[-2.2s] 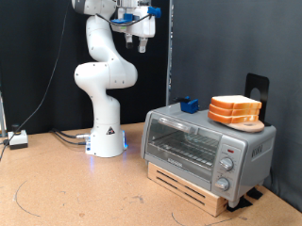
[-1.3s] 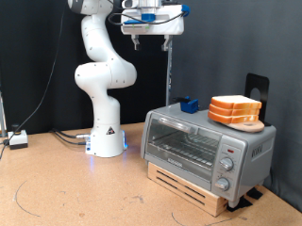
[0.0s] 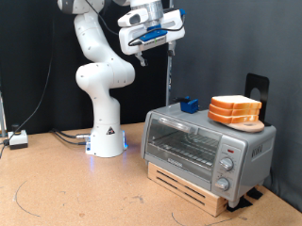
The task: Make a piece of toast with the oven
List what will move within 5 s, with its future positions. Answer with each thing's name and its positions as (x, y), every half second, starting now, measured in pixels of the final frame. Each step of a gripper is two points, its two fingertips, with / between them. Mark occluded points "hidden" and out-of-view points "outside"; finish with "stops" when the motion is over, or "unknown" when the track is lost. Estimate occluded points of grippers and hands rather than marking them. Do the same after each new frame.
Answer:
glass oven door with gray handle: (180, 149) (180, 149) (180, 149) (180, 149) (180, 149) (180, 149) (178, 150) (176, 152) (174, 153) stops
gripper: (146, 64)/(169, 57) (145, 82)/(167, 74) (148, 90)/(169, 81) (150, 97)/(168, 87) (149, 113)/(167, 104) (147, 122)/(166, 114) (139, 129)/(160, 121) (133, 133)/(155, 125) (132, 138)/(154, 131) (131, 144)/(154, 137) (129, 145)/(152, 138)

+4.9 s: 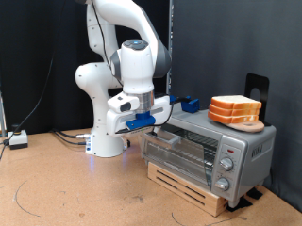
glass oven door with gray handle: (173, 154) (171, 158) (169, 160) (169, 161) (168, 161) (168, 161) (168, 161) (168, 163) (167, 164) (166, 167) (161, 176)
gripper: (129, 145)/(153, 138) (126, 148)/(150, 141) (124, 151)/(148, 144) (126, 158)/(150, 152) (125, 161)/(149, 155) (129, 161)/(154, 154) (130, 161)/(155, 154) (131, 158)/(155, 150) (127, 158)/(151, 151) (117, 163)/(143, 158) (103, 178)/(129, 175)

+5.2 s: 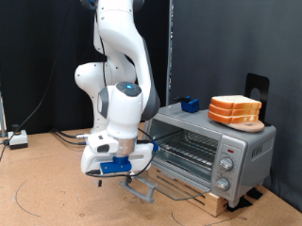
glass oven door with gray handle: (159, 179) (157, 187) stops
gripper: (101, 184)/(127, 181) (95, 190)/(121, 188) (77, 181)/(103, 179) (95, 174)/(120, 164) (114, 150)/(135, 135) (121, 135)/(142, 121) (158, 117)/(166, 96) (166, 104)/(166, 87) (181, 86)/(170, 74) (189, 65)/(174, 59) (184, 54)/(170, 48)

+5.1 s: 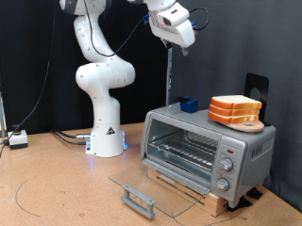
fork with blue grip block: (190, 105) (190, 105) (190, 105) (190, 105) (190, 105) (190, 105) (190, 105) (190, 105) (189, 105) (189, 105) (189, 97)
gripper: (184, 54)/(170, 48) (187, 71)/(171, 66) (190, 85)/(174, 81) (193, 93)/(176, 88) (194, 100)/(177, 94) (195, 103)/(178, 97) (197, 104)/(180, 98) (197, 107)/(180, 100) (197, 109)/(180, 103) (194, 108)/(184, 104) (195, 102)/(187, 99)

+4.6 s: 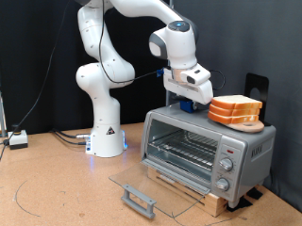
fork with blue grip block: (189, 105) (189, 95) (179, 94) (167, 95) (158, 95) (152, 95) (152, 95) (157, 96) (165, 97) (173, 97) (176, 99)
gripper: (193, 108)/(184, 104) (195, 99)/(187, 96) (192, 94)/(185, 91) (177, 95)/(172, 93) (152, 101)/(149, 98) (151, 99)/(147, 97) (153, 98)/(148, 96) (157, 101)/(152, 99) (169, 99)/(164, 97) (174, 101)/(169, 98) (177, 103)/(172, 101)

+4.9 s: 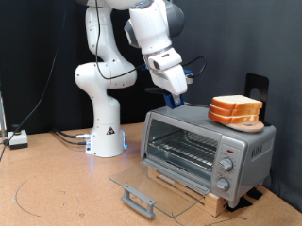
fork with blue grip block: (176, 99) (179, 98) (179, 98) (180, 98) (180, 98) (183, 99) (191, 99) (198, 99) (205, 99) (207, 97) (202, 93)
slice of bread: (236, 102) (238, 102) (238, 102) (238, 102) (238, 102) (238, 102) (239, 102) (239, 102) (239, 102) (240, 97) (235, 92)
gripper: (176, 103)/(171, 100) (180, 103)/(175, 100) (181, 100)/(176, 97) (180, 100)/(175, 97) (181, 103)/(176, 100) (184, 103)/(178, 100) (190, 103)/(184, 100) (200, 104)/(194, 100) (206, 103)/(200, 100) (208, 102)/(202, 98) (201, 94)/(195, 92)

